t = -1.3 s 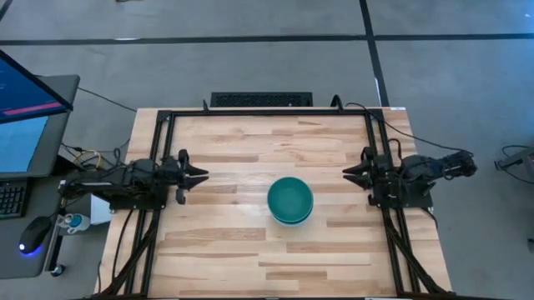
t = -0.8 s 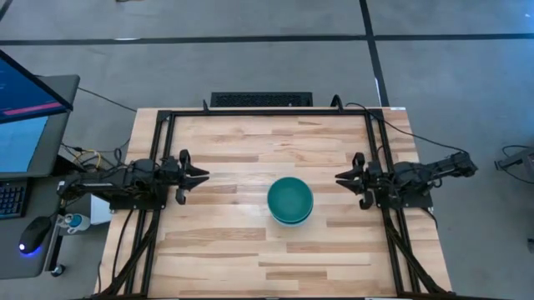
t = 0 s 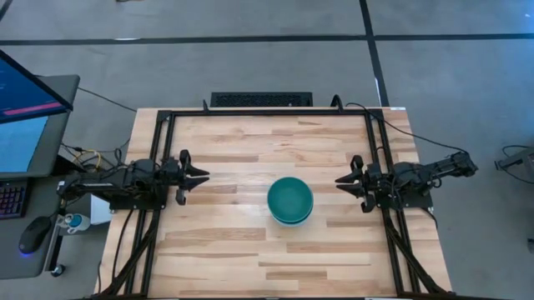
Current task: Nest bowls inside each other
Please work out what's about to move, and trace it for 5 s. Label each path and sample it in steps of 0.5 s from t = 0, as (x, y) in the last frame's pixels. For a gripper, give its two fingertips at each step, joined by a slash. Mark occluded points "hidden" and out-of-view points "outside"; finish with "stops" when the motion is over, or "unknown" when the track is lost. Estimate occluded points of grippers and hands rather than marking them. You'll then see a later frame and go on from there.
robot's left gripper: (210, 174)/(210, 178) (210, 175)/(209, 180) (208, 185)/(206, 190) (208, 179)/(207, 184) (208, 180)/(207, 184) (209, 176)/(208, 181) (210, 176)/(209, 180) (208, 165)/(209, 169) (208, 166)/(209, 170) (208, 171)/(209, 176) (209, 171)/(209, 176)
robot's right gripper: (336, 186)/(335, 181) (338, 193)/(336, 188) (336, 203)/(334, 198) (336, 203)/(334, 197) (338, 202)/(336, 196) (334, 192)/(333, 186) (333, 190)/(332, 184) (332, 185)/(332, 179) (332, 165)/(333, 159) stops

